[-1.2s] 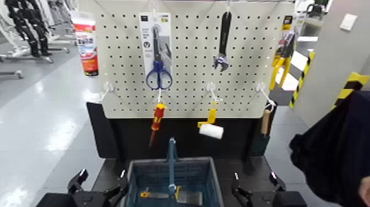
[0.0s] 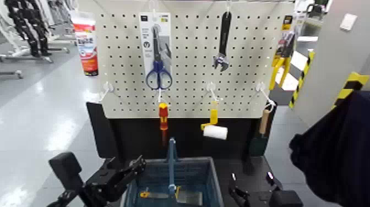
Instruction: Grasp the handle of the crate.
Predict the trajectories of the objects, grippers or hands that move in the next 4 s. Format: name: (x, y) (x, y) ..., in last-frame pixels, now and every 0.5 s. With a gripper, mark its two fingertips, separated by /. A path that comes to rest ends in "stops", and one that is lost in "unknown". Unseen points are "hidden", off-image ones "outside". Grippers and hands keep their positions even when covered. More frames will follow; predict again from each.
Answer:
left gripper: (140, 157)/(144, 165) (155, 154)/(158, 159) (164, 152)/(167, 157) (172, 151)/(176, 155) (178, 151)/(182, 156) (183, 154)/(184, 160) (186, 155)/(187, 160) (187, 154)/(188, 160) (189, 156)/(190, 162)

